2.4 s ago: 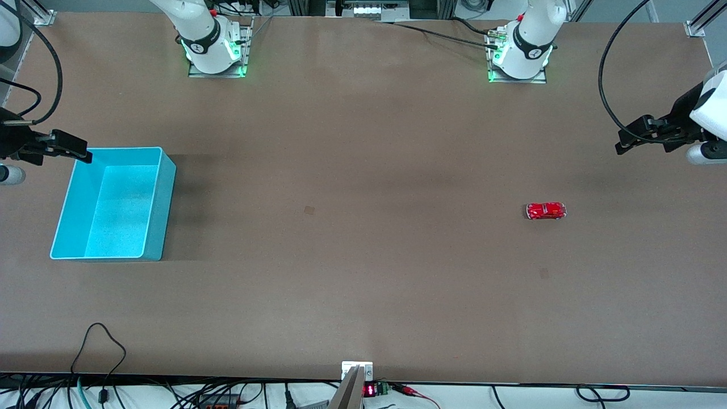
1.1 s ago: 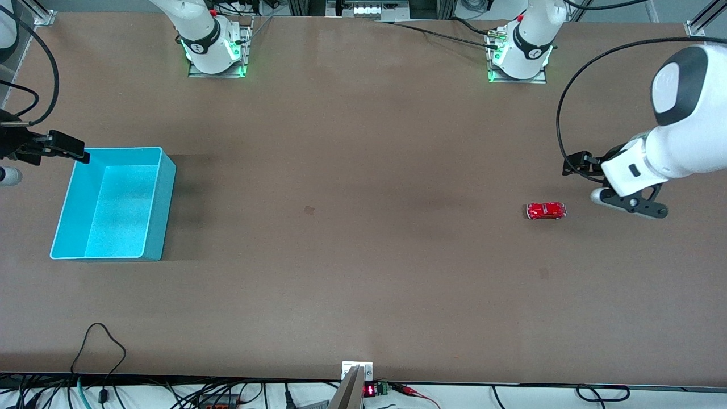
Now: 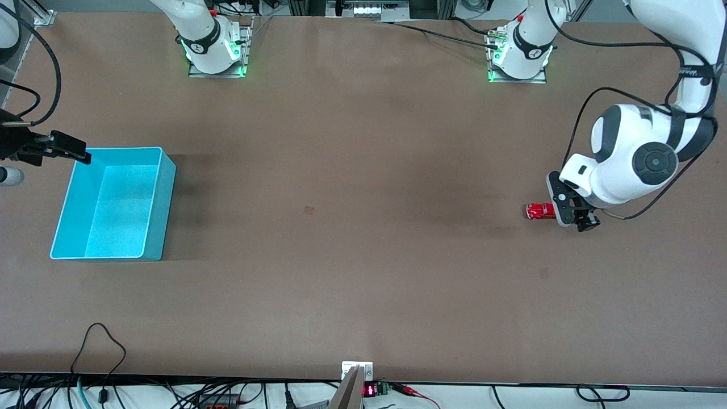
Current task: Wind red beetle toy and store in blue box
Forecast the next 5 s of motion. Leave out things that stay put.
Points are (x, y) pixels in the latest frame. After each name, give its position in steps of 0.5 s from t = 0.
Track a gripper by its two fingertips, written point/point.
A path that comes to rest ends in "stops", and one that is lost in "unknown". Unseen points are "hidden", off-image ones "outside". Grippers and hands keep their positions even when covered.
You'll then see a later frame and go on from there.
red beetle toy car: (545, 210) (545, 210) (545, 210) (545, 210) (547, 210) (554, 210) (562, 209) (574, 208) (590, 205) (556, 202) (435, 199)
robot's left gripper: (560, 188)/(570, 219) (551, 194)/(557, 223) (549, 191)/(555, 219) (547, 194)/(554, 221) (547, 201)/(550, 215) (546, 202)/(550, 215) (549, 201)/(552, 214) (574, 199)/(578, 212) (598, 196)/(601, 209) (601, 184)/(604, 212) (594, 180)/(594, 212)

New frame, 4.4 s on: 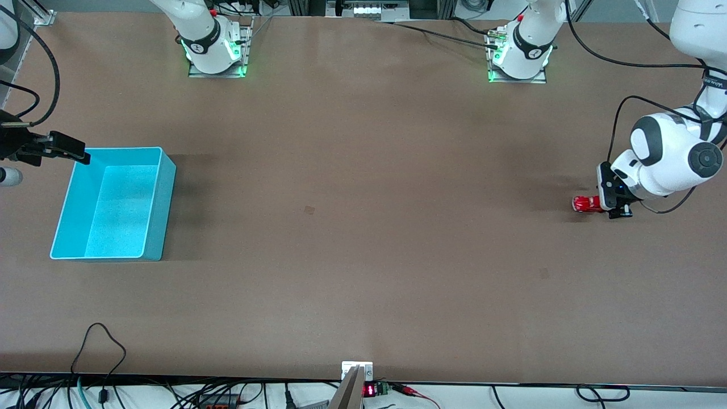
red beetle toy car: (592, 203) (471, 200) (350, 196) (234, 191) (197, 189) stops
robot's left gripper: (598, 187)/(601, 209) (604, 180)/(605, 211) (578, 187)/(586, 220) (572, 202)/(604, 225) (605, 202)/(647, 205) (619, 177)/(665, 177) (623, 160)/(667, 159) (629, 158)/(674, 157) (622, 154)/(667, 153) (622, 154)/(666, 153) (623, 161)/(667, 160)
robot's right gripper: (42, 162)/(86, 160) (41, 162)/(86, 160) (45, 163)/(90, 161) (57, 170)/(100, 168) (73, 177)/(114, 175) (121, 176)/(157, 171) (147, 176)/(178, 164) (176, 181)/(193, 154) (185, 191)/(195, 165) (191, 196)/(197, 169) (195, 198)/(200, 172)

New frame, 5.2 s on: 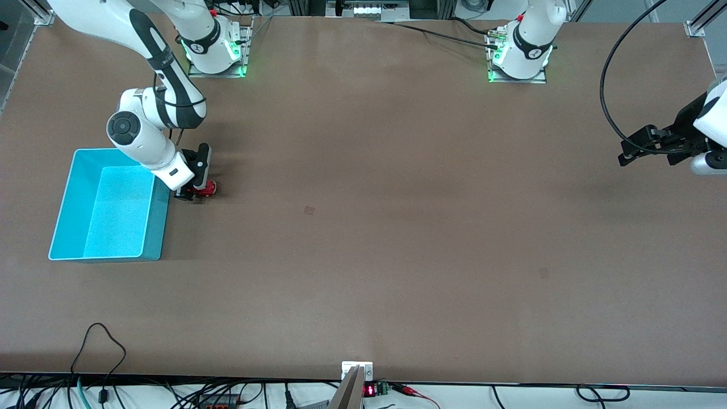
red beetle toy car: (197, 189) (209, 194) (162, 194) (130, 193) (130, 190) (130, 188) (131, 185) stops
robot's left gripper: (622, 161)/(667, 161) (622, 161)/(666, 160) (622, 161)/(666, 160) (620, 160)/(664, 160) (612, 160)/(656, 160) (611, 160)/(656, 160) (603, 158)/(648, 160) (610, 159)/(655, 160) stops
robot's right gripper: (196, 197)/(200, 176) (208, 200)/(211, 188) (182, 201)/(192, 188) (108, 196)/(124, 190) (109, 192)/(124, 191) (123, 190)/(136, 189) (122, 190)/(136, 189) (89, 199)/(120, 196) (43, 199)/(84, 192) (38, 160)/(84, 152) (35, 154)/(82, 146)

